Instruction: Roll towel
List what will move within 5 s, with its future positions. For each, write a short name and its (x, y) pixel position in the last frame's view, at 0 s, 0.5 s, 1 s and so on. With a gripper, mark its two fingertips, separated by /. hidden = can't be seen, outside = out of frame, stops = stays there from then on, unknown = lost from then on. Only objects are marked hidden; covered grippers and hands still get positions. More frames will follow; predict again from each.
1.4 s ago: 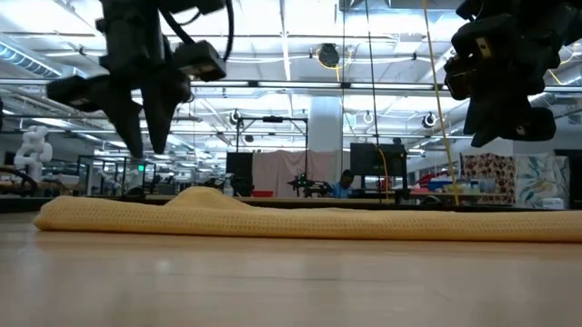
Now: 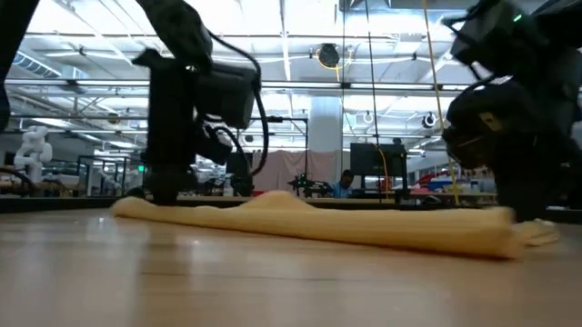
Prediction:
yellow waffle towel: (338, 223) (352, 224) (365, 226) (384, 224) (393, 221) (391, 221) (391, 221) (390, 221) (389, 221) (384, 223) (384, 223)
robot's left gripper: (161, 209)/(161, 214) (214, 173)/(217, 173) (283, 173)/(294, 163) (223, 228)/(225, 232) (221, 186)/(221, 189) (256, 124)/(257, 107) (251, 142)/(220, 142) (241, 174)/(217, 179) (221, 193)/(195, 206) (206, 186)/(188, 188) (222, 176)/(196, 177)
robot's right gripper: (517, 236)/(518, 237) (508, 170)/(509, 171) (537, 207)/(537, 207) (568, 238)/(568, 238) (511, 177)/(511, 177) outside/(574, 144) outside outside outside/(580, 242) outside outside

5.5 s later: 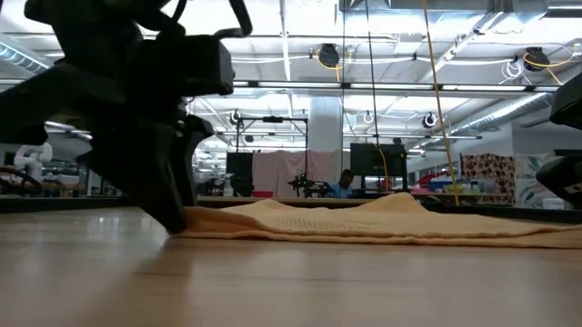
yellow waffle towel: (386, 223) (391, 169) (376, 145) (362, 153) (370, 122) (362, 169) (357, 192) (358, 193) (358, 194) (358, 198) (349, 210)
robot's left gripper: (190, 221)/(178, 227) (191, 87)/(191, 86) outside outside outside (223, 56)/(223, 56) (225, 95)/(225, 95) (236, 46)/(236, 46) (218, 100)/(218, 99) (223, 138)/(224, 138) (200, 157)/(203, 158)
robot's right gripper: outside outside outside outside outside (470, 95)/(470, 95) (451, 132)/(451, 132) (451, 99)/(451, 99) (429, 133)/(429, 133) (425, 142)/(425, 142) (420, 140)/(423, 140)

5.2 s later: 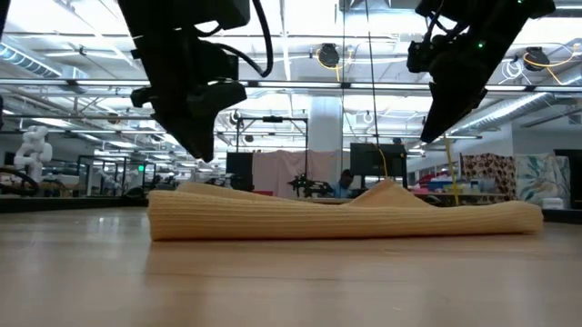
yellow waffle towel: (346, 214) (346, 214) (343, 214) (346, 214) (348, 214) (348, 214) (348, 214) (350, 215) (356, 217) (362, 217) (355, 217)
robot's left gripper: (199, 157)/(208, 160) (232, 155)/(243, 148) (204, 220)/(204, 220) (278, 110)/(278, 110) (304, 151)/(304, 151) (310, 173)/(310, 173) (279, 207)/(279, 207) (284, 198)/(284, 198) (273, 213)/(273, 213) (258, 180)/(257, 180) (205, 229)/(204, 229)
robot's right gripper: (423, 140)/(426, 142) (400, 121)/(400, 128) (431, 210)/(431, 210) (412, 191)/(412, 191) (389, 141)/(389, 141) (363, 126)/(363, 126) (302, 141)/(302, 141) (300, 228)/(300, 228) (305, 233)/(305, 233) (301, 165)/(301, 165) (379, 180)/(379, 180)

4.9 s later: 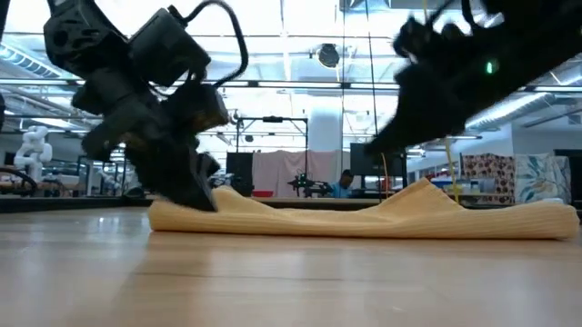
yellow waffle towel: (362, 217) (329, 219) (323, 221) (317, 222) (327, 221) (329, 223) (312, 224) (270, 224) (253, 224) (230, 222) (220, 225)
robot's left gripper: (213, 219)/(213, 219) (183, 229)/(183, 229) (209, 119)/(209, 119) (159, 170)/(158, 170) (190, 211)/(190, 211) (202, 190)/(202, 191) (174, 210)/(174, 210) (234, 173)/(234, 173) (169, 179)/(169, 179) (168, 217)/(168, 217) (193, 186)/(192, 186)
robot's right gripper: (366, 153)/(366, 153) (352, 234)/(352, 234) (286, 128)/(286, 128) (379, 212)/(379, 212) (354, 237)/(354, 237) (344, 136)/(344, 136) (390, 239)/(390, 239) (321, 216)/(321, 216) (356, 136)/(356, 136) (379, 242)/(379, 242) (327, 167)/(327, 167)

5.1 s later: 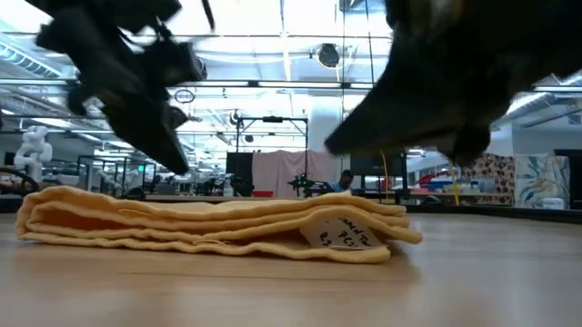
yellow waffle towel: (219, 225) (219, 225) (215, 226) (205, 227) (200, 227) (210, 211) (225, 186) (231, 182) (208, 217) (208, 218) (216, 209)
robot's left gripper: (185, 172)/(185, 172) (117, 127)/(105, 124) (59, 140)/outside (65, 204)/outside (89, 207)/(4, 248) (40, 250)/(32, 253) outside outside (46, 214)/(42, 213) (61, 229)/(57, 228) (61, 229)/(58, 229)
robot's right gripper: (332, 146)/(332, 146) (455, 100)/(431, 108) (397, 199)/(373, 175) (344, 271)/(346, 247) (344, 263)/(344, 258) (351, 247)/(351, 245) (378, 97)/(375, 99) (399, 83)/(395, 88) (350, 226)/(350, 227) (362, 136)/(356, 147) outside/(358, 42)

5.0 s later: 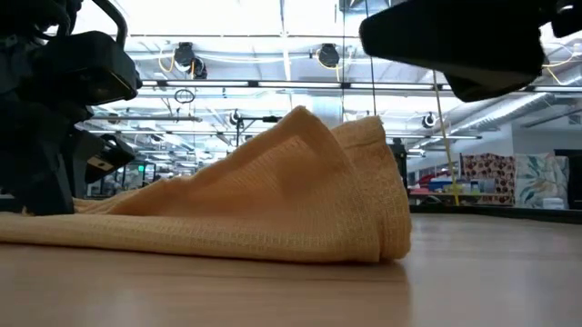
yellow waffle towel: (216, 209) (214, 212) (210, 216) (206, 220) (206, 221) (208, 223) (209, 223) (208, 224) (203, 219) (196, 217) (184, 212)
robot's left gripper: (61, 229)/(58, 229) (62, 229)/(60, 229) (90, 222)/(78, 220) (93, 119)/(27, 86) (98, 197)/(30, 220) (63, 238)/(43, 242) outside (17, 200)/(15, 199) (42, 183)/(40, 181) (71, 201)/(59, 192) (15, 151)/outside
robot's right gripper: outside/(358, 42) (334, 147)/(299, 154) (299, 237)/(307, 222) (303, 252)/(314, 240) (307, 251)/(312, 245) (303, 253)/(303, 253) (291, 233)/(291, 236) (426, 138)/(353, 141) (325, 247)/(317, 215) (291, 257)/(291, 257) (261, 219)/(262, 219)

